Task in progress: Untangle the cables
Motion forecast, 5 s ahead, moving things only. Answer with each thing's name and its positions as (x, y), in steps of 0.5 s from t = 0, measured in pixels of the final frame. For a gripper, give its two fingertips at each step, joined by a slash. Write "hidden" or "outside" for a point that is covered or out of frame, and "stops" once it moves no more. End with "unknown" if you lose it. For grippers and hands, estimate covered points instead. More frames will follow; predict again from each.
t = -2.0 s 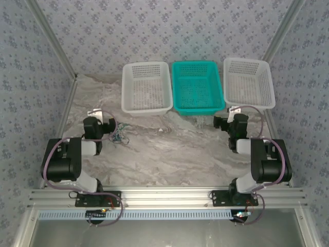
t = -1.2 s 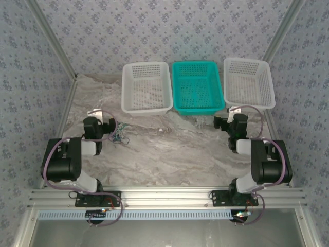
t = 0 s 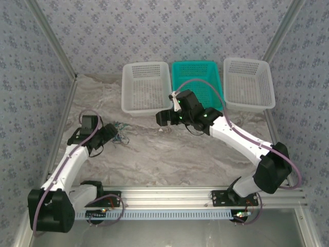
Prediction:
white cable: (119, 133) (119, 133) (119, 133) (132, 129) (153, 126) (161, 134) (169, 143) (174, 146) stops
white cable: (118, 134) (118, 134) (118, 134) (131, 130) (152, 126) (161, 134) (170, 142) (175, 145) stops
white cable: (119, 135) (119, 135) (119, 135) (132, 130) (153, 127) (162, 135) (170, 143) (175, 147) stops
green cable: (119, 132) (119, 132) (119, 132) (132, 128) (154, 125) (162, 136) (170, 146) (175, 149) stops
dark purple cable: (119, 136) (119, 136) (119, 137) (131, 132) (151, 127) (158, 136) (164, 146) (167, 149) stops
robot's left gripper: (102, 140)/(113, 131) (103, 136)/(112, 129) (107, 132)/(110, 129) (115, 122)/(115, 122) (152, 120)/(152, 120) (151, 117)/(151, 117) (131, 102)/(131, 102) (144, 115)/(146, 115) (162, 135)/(167, 135) (167, 135)/(170, 134) (169, 126)/(169, 126)
robot's right gripper: (158, 117)/(174, 114) (159, 120)/(175, 116) (158, 120)/(174, 117) (157, 122)/(173, 117) (150, 130)/(163, 118) (153, 122)/(154, 121) (174, 143)/(177, 142) (173, 128)/(178, 125) (178, 132)/(186, 132) (176, 131)/(183, 131) (173, 132)/(182, 130)

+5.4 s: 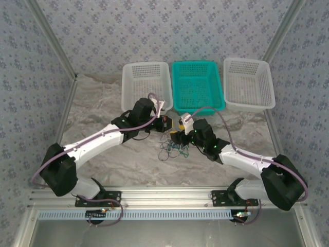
white cable: (173, 145) (170, 137) (180, 123) (181, 117) (187, 114) (200, 113) (202, 111) (204, 101) (211, 86) (221, 71) (231, 55)
white cable: (174, 145) (168, 140) (178, 130) (177, 126) (169, 127) (157, 131) (148, 133) (144, 134) (144, 135) (145, 135) (147, 135)
white cable: (175, 146) (169, 142) (180, 131) (178, 127) (170, 129) (157, 134) (148, 136) (144, 137) (144, 138) (145, 139) (146, 139)
green cable: (176, 149) (173, 144) (184, 133) (180, 131) (174, 130) (159, 137) (149, 140) (147, 141) (148, 142) (150, 142) (151, 143)
dark purple cable: (168, 148) (165, 145) (177, 132) (174, 130) (167, 134) (153, 141) (143, 144) (139, 144) (140, 145) (141, 146) (143, 147)
robot's left gripper: (173, 123)/(173, 123) (169, 117)/(171, 117) (164, 126)/(176, 133) (171, 122)/(175, 124) (165, 124)/(165, 124) (153, 131)/(153, 131) (138, 134)/(138, 134) (124, 141)/(133, 140) (123, 132)/(136, 129) (156, 122)/(169, 129) (150, 124)/(165, 129)
robot's right gripper: (171, 132)/(179, 127) (169, 121)/(169, 121) (179, 110)/(179, 110) (175, 108)/(175, 108) (201, 97)/(201, 97) (226, 92)/(226, 92) (256, 93)/(256, 93) (252, 68)/(252, 68) (251, 37)/(251, 38) (208, 31)/(209, 31) (233, 5)/(233, 6)

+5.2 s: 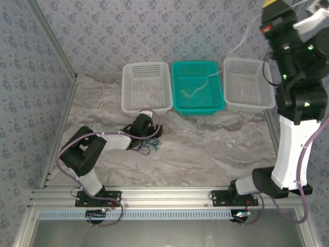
white cable: (235, 49) (282, 38) (277, 25) (263, 37) (243, 88) (251, 87) (245, 90) stops
green cable: (152, 144) (147, 147) (146, 146) (146, 146) (146, 146) (146, 146) (146, 146) (146, 146) (146, 146) (146, 145) (150, 145)
robot's left gripper: (144, 125)/(159, 127) (141, 127)/(157, 130) (137, 116)/(153, 120) (139, 119)/(155, 123) (139, 120)/(155, 123) (137, 120)/(153, 123) (131, 124)/(148, 126) (120, 128)/(137, 124) (122, 136)/(134, 132) (131, 131)/(131, 131) (141, 116)/(141, 116)
robot's right gripper: outside outside outside (259, 23)/(259, 23) (258, 77)/(258, 77) (264, 49)/(265, 49) (245, 71)/(260, 81) (196, 82)/(211, 87) (156, 136)/(170, 134) (151, 130)/(165, 126) (140, 133)/(151, 122)

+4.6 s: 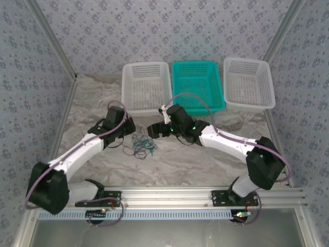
white cable: (141, 135) (147, 133) (153, 132) (155, 131) (154, 129) (150, 122) (137, 110) (122, 100) (130, 108) (146, 114) (152, 117)
white cable: (143, 140) (151, 141) (160, 141) (167, 143) (174, 144) (176, 145) (181, 150) (183, 161) (181, 168) (182, 170) (183, 171)
green cable: (145, 145) (151, 145) (156, 144) (162, 144) (168, 144) (170, 144) (174, 148) (178, 156) (177, 161) stops
dark purple cable: (138, 149) (147, 144) (156, 139) (161, 138) (165, 138) (169, 138) (174, 141) (176, 150) (174, 156) stops
robot's left gripper: (133, 126)/(133, 126) (143, 115)/(143, 115) (128, 92)/(128, 92) (110, 86)/(115, 85) (134, 136)/(142, 128) (151, 128)/(151, 128) (118, 92)/(118, 92) (114, 90)/(114, 90) (133, 97)/(133, 97) (148, 101)/(148, 101) (148, 101)/(148, 101)
robot's right gripper: (150, 129)/(164, 124) (139, 132)/(149, 121) (149, 126)/(152, 124) (162, 140)/(164, 139) (163, 131)/(164, 130) (162, 130)/(164, 129) (174, 135)/(179, 134) (174, 139)/(188, 136) (153, 118)/(163, 102) (149, 109)/(151, 104) (155, 108)/(160, 99)

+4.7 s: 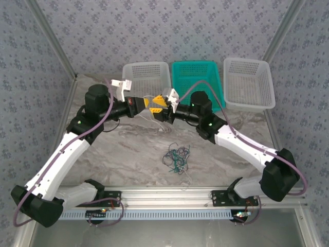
white cable: (153, 116) (152, 118) (155, 112) (219, 52) (247, 77) (245, 87) stops
white cable: (183, 171) (183, 171) (183, 171) (183, 171) (183, 171) (183, 171) (183, 171) (182, 170) (179, 163) (178, 162) (191, 145)
green cable: (178, 161) (178, 161) (178, 161) (178, 161) (178, 161) (178, 161) (178, 161) (178, 160) (174, 155) (172, 153) (167, 152)
dark purple cable: (175, 156) (175, 156) (175, 156) (175, 156) (175, 156) (175, 156) (175, 157) (175, 156) (172, 151) (171, 148) (166, 147)
robot's left gripper: (148, 101)/(148, 101) (148, 101)/(148, 101) (146, 101)/(152, 101) (138, 99)/(149, 101) (134, 103)/(146, 104) (142, 111)/(154, 111) (166, 139)/(179, 143) (176, 151)/(176, 151) (171, 143)/(171, 143) (171, 143)/(172, 143) (163, 138)/(163, 138)
robot's right gripper: (150, 109)/(154, 101) (152, 104)/(156, 97) (157, 93)/(157, 93) (231, 38)/(232, 38) (253, 65)/(260, 69) (237, 73)/(251, 81) (198, 135)/(212, 139) (200, 144)/(214, 148) (184, 164)/(195, 162) (181, 171)/(188, 168) (193, 154)/(193, 154)

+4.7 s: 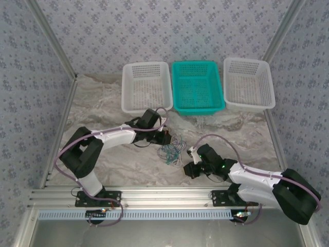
white cable: (178, 162) (200, 133) (221, 105) (239, 83) (241, 85) stops
green cable: (172, 152) (164, 152) (155, 151) (148, 150) (149, 147) (150, 145) (154, 145) (156, 145) (157, 143) (163, 142) (170, 142)
dark purple cable: (171, 148) (162, 147) (154, 146) (147, 145) (147, 142) (149, 140) (153, 140) (155, 140) (156, 139) (162, 140) (169, 142)
robot's left gripper: (170, 141)/(171, 141) (151, 138)/(152, 138) (139, 144)/(140, 143) (142, 136)/(142, 136) (140, 134)/(140, 134) (145, 133)/(145, 133) (150, 134)/(150, 134) (152, 134)/(152, 134) (153, 132)/(154, 132) (146, 132)/(148, 132) (139, 137)/(146, 135)
robot's right gripper: (183, 170)/(184, 169) (209, 140)/(210, 140) (229, 113)/(229, 113) (245, 67)/(246, 68) (237, 71)/(251, 81) (172, 118)/(184, 120) (160, 141)/(168, 142) (159, 139)/(164, 139) (163, 141)/(170, 141) (170, 136)/(171, 136) (177, 141)/(177, 140)

